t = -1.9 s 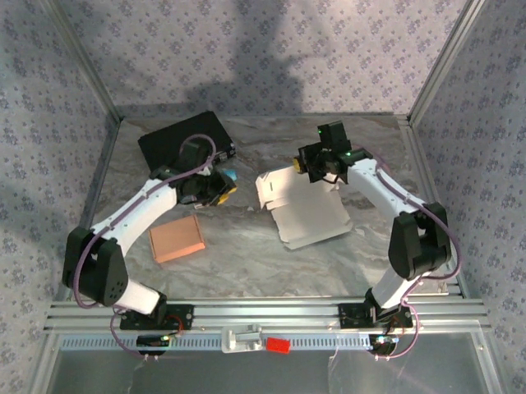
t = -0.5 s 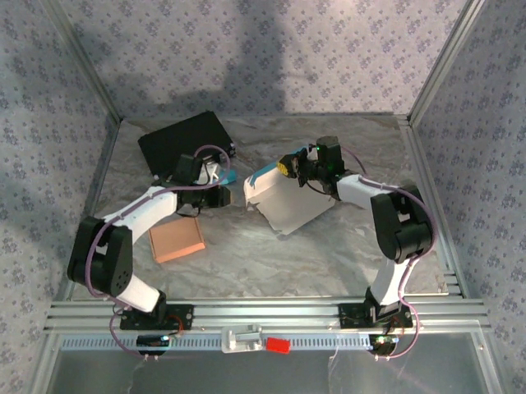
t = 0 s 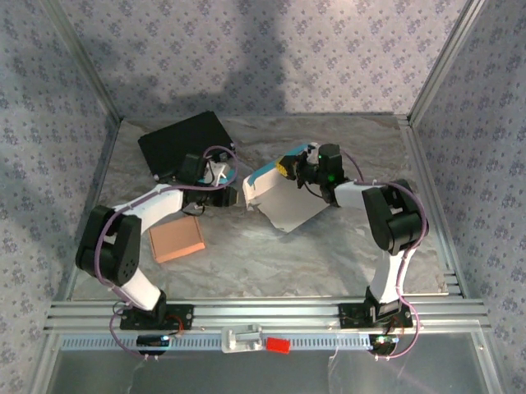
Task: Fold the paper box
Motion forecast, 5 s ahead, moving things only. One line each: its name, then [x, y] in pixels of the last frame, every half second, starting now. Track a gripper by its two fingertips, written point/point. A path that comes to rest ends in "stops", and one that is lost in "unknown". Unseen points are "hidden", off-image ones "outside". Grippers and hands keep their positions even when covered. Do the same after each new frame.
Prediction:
robot's left gripper: [229, 198]/[236, 198] [239, 193]/[246, 195] [246, 194]/[252, 196] [245, 199]/[252, 204] [237, 194]/[243, 197] [248, 193]/[253, 197] [252, 195]/[256, 198] [255, 192]/[260, 194] [256, 190]/[261, 192] [257, 188]/[262, 189] [258, 185]/[261, 186]

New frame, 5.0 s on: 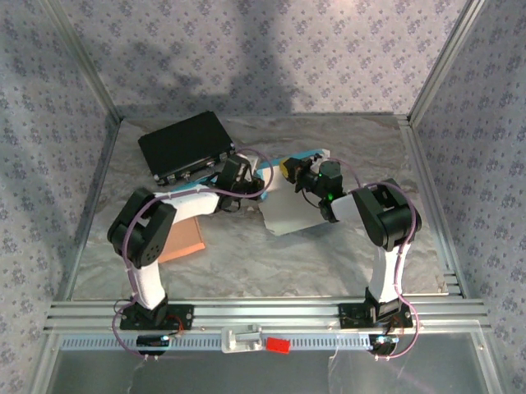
blue and white paper box: [297, 192] [298, 191] [291, 193] [284, 195] [283, 194] [284, 194] [284, 193] [285, 184] [287, 163] [288, 151] [287, 152]
robot's left gripper: [258, 185]/[261, 186] [260, 183]/[261, 183] [259, 183]/[259, 183] [248, 188]/[248, 188] [244, 184]/[244, 184] [245, 184]/[245, 184] [245, 186]/[246, 186] [248, 174]/[249, 174] [250, 153]/[251, 153] [257, 155]/[257, 155] [257, 155]/[257, 155]
robot's right gripper: [280, 163]/[280, 163] [282, 162]/[282, 162] [281, 164]/[281, 170] [307, 156]/[309, 162] [309, 147]/[314, 153] [307, 152]/[313, 158] [300, 154]/[308, 160] [323, 148]/[330, 155] [346, 145]/[350, 148] [334, 132]/[337, 134] [324, 132]/[328, 134]

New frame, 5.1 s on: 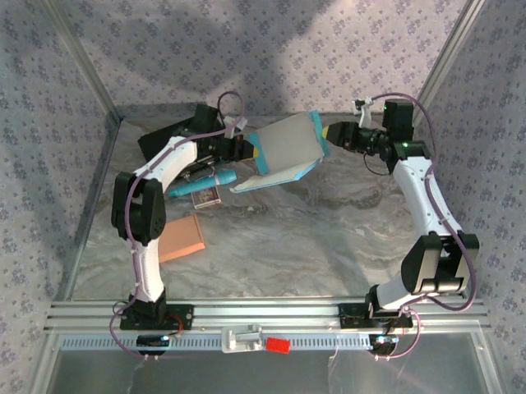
blue and white paper box: [287, 152] [286, 153] [284, 155] [290, 159] [296, 162] [302, 166] [301, 179] [299, 192] [297, 203] stops
robot's left gripper: [257, 156]/[257, 156] [258, 157]/[258, 157] [257, 159]/[257, 159] [257, 160]/[257, 160] [261, 164]/[261, 164] [265, 165]/[265, 165] [264, 165]/[265, 165] [264, 177]/[264, 177] [269, 193]/[269, 193] stops
robot's right gripper: [322, 133]/[327, 135] [317, 134]/[323, 136] [314, 141]/[319, 141] [313, 145]/[319, 144] [325, 150]/[327, 150] [331, 151]/[332, 151] [332, 154]/[332, 153] [332, 171]/[332, 171] [330, 194]/[331, 194] stops

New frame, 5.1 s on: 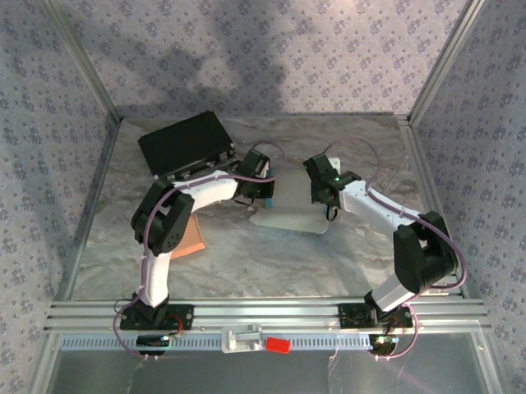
blue and white paper box: [296, 200] [293, 199] [291, 198] [292, 197] [290, 200] [290, 202] [289, 202] [294, 199] [303, 196] [312, 192] [296, 200]
robot's left gripper: [268, 191]/[269, 191] [266, 191]/[267, 191] [262, 189]/[266, 190] [263, 190]/[264, 190] [260, 188]/[267, 188] [263, 187]/[270, 187] [262, 186]/[262, 186] [262, 187]/[262, 187] [259, 183]/[270, 183] [230, 172]/[240, 169] [254, 209]/[262, 206]
robot's right gripper: [329, 191]/[329, 191] [327, 192]/[327, 192] [325, 193]/[325, 193] [324, 194]/[324, 194] [325, 193]/[325, 194] [325, 193]/[325, 193] [324, 193]/[324, 193] [323, 195]/[324, 195] [331, 198]/[331, 198] [341, 213]/[341, 213] [303, 227]/[306, 233]

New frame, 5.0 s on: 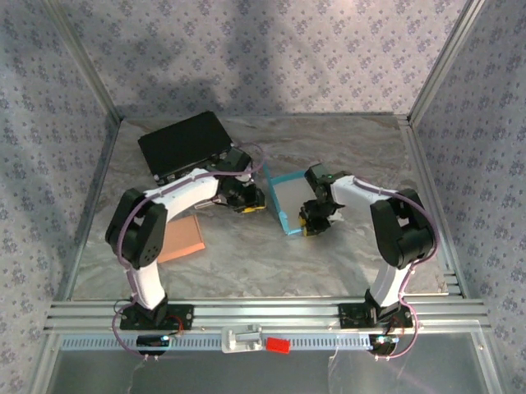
blue and white paper box: [296, 200] [296, 199] [296, 199] [296, 199] [295, 197] [293, 194] [293, 192] stops
robot's left gripper: [254, 209]/[261, 206] [263, 196]/[271, 193] [264, 195]/[272, 192] [263, 194]/[271, 191] [232, 172]/[243, 170] [223, 199]/[234, 197] [229, 198]/[240, 198] [244, 181]/[254, 182] [252, 179]/[262, 181] [255, 178]/[262, 179] [258, 176]/[260, 177]
robot's right gripper: [304, 227]/[306, 233] [305, 177]/[314, 186] [276, 169]/[290, 170] [275, 173]/[278, 173] [301, 155]/[301, 156] [306, 157]/[306, 159] [306, 140]/[313, 150] [335, 167]/[349, 166] [327, 171]/[339, 166] [324, 163]/[332, 159] [320, 159]/[323, 157]

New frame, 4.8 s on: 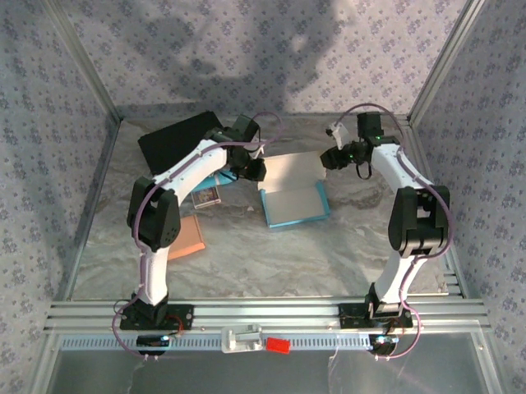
blue and white paper box: [293, 190] [291, 187] [288, 184] [284, 179] [281, 173] [280, 171] [281, 172] [285, 176] [288, 186] [287, 202] [286, 205]
robot's left gripper: [256, 177]/[261, 178] [258, 174]/[258, 175] [255, 170]/[255, 170] [249, 153]/[249, 153] [254, 153]/[255, 153] [253, 165]/[253, 165] [254, 171]/[255, 171] [259, 173]/[259, 173] [260, 181]/[261, 181] [257, 194]/[261, 195] [248, 203]/[256, 203]
robot's right gripper: [321, 160]/[328, 156] [321, 160]/[321, 160] [316, 156]/[316, 156] [309, 150]/[309, 150] [310, 150]/[311, 150] [309, 161]/[309, 162] [301, 163]/[314, 167] [309, 163]/[323, 176] [324, 159]/[334, 173] [310, 190]/[320, 202] [308, 200]/[317, 212]

